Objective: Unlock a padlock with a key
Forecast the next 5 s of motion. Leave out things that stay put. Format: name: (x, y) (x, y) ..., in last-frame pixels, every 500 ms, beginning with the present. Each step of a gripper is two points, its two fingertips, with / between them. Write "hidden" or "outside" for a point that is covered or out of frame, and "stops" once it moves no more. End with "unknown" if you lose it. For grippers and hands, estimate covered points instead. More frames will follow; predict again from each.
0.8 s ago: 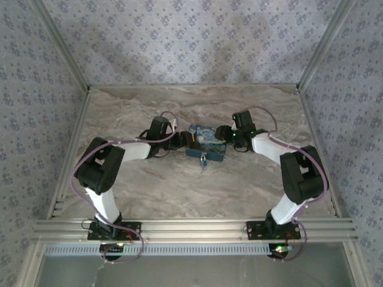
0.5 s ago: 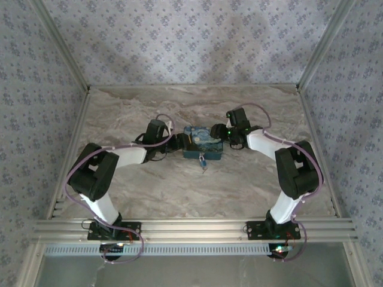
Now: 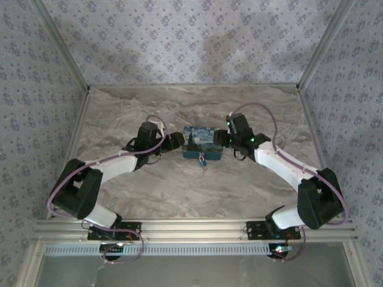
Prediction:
robot's left gripper: (176, 140)/(185, 136) (163, 150)/(175, 140) (162, 149)/(174, 139) (160, 151)/(172, 141) (159, 153)/(171, 143) (158, 152)/(170, 142) (166, 144)/(177, 134) (172, 141)/(183, 131) (179, 137)/(189, 127) (185, 137)/(194, 128) (184, 140)/(193, 130)
robot's right gripper: (217, 136)/(229, 137) (203, 165)/(214, 161) (197, 166)/(207, 163) (198, 169)/(205, 166) (200, 168)/(201, 167) (203, 167)/(203, 167) (202, 165)/(202, 165) (200, 169)/(201, 168) (200, 168)/(200, 168) (197, 165)/(198, 165) (193, 164)/(193, 163)

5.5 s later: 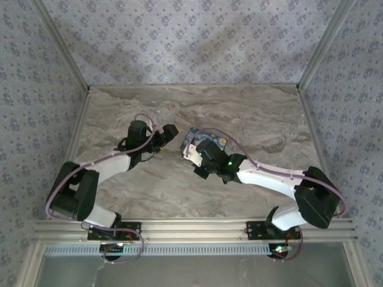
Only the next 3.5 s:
robot's left gripper: (168, 139)/(178, 129) (155, 146)/(168, 138) (151, 150)/(166, 142) (151, 150)/(166, 142) (151, 151)/(166, 142) (149, 148)/(165, 140) (124, 128)/(143, 121) (102, 145)/(122, 140)
robot's right gripper: (194, 161)/(195, 161) (214, 147)/(215, 147) (243, 143)/(244, 143) (250, 148)/(250, 148) (244, 149)/(245, 149) (240, 145)/(248, 144) (250, 126)/(273, 129) (265, 139)/(287, 144)

